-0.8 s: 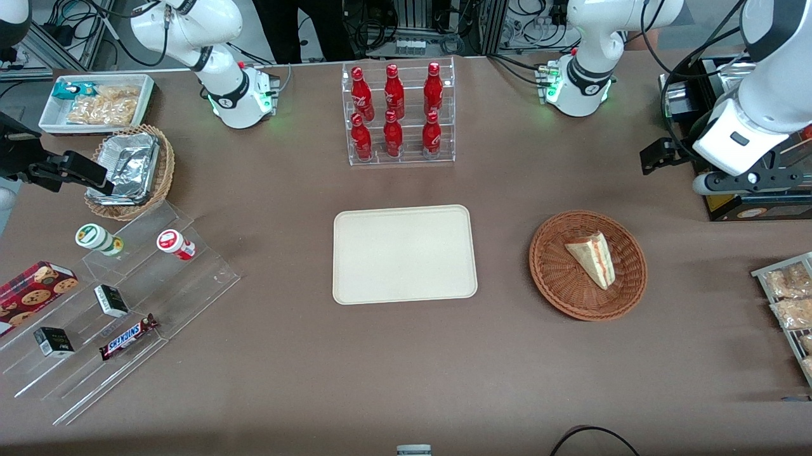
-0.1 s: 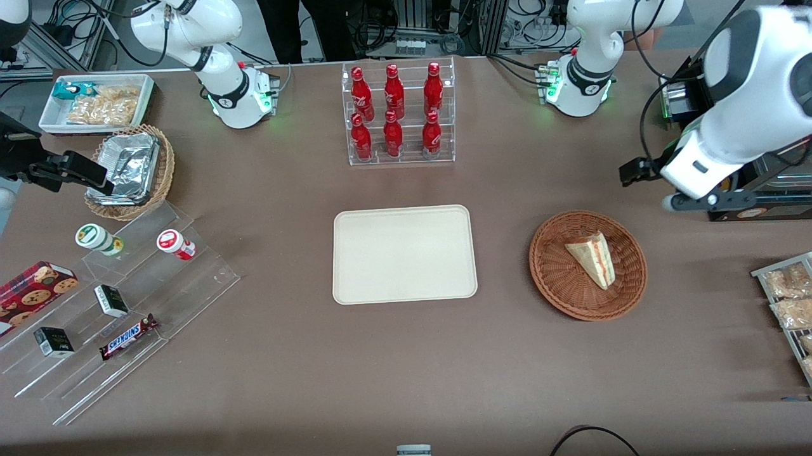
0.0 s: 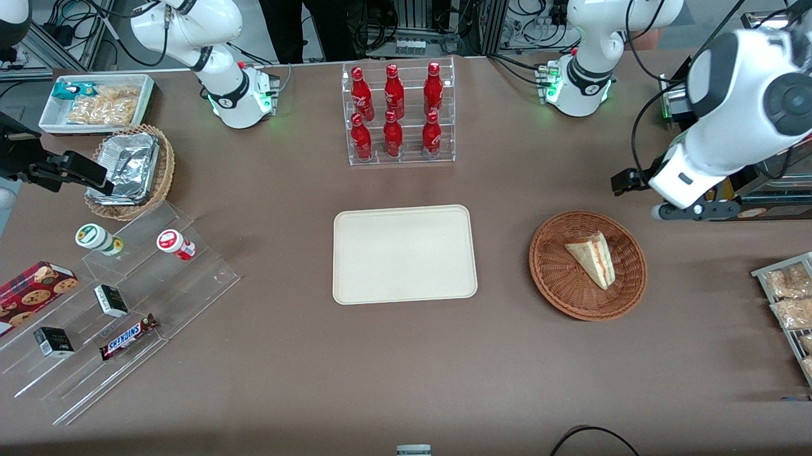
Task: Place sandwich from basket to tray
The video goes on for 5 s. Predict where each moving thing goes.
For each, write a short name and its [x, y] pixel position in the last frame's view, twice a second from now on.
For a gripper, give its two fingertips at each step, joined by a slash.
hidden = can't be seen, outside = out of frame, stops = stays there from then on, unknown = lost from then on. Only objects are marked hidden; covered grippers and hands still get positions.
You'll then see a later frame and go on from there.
triangular sandwich: [593, 260] [593, 260] [593, 260] [593, 260] [593, 260] [594, 261] [570, 260] [514, 258] [463, 257] [422, 256] [410, 256]
gripper: [617, 192]/[661, 190] [595, 218]/[633, 217] [589, 236]/[622, 225] [585, 251]/[611, 231] [581, 256]/[603, 238] [589, 254]/[594, 249] [578, 245]/[584, 243] [513, 239]/[518, 238] [452, 242]/[457, 241] [416, 241]/[421, 239] [406, 241]/[411, 240]

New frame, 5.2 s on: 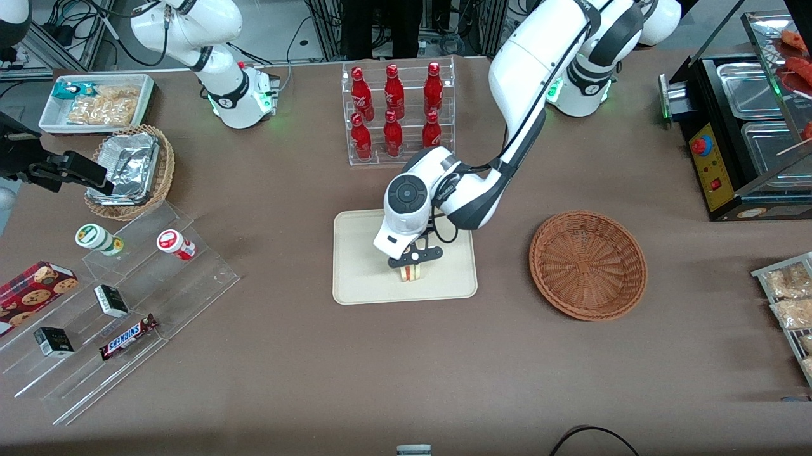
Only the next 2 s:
gripper: [404, 240]/[411, 239] [389, 243]/[419, 237] [423, 240]/[459, 229] [502, 244]/[541, 234] [570, 221]/[613, 217]

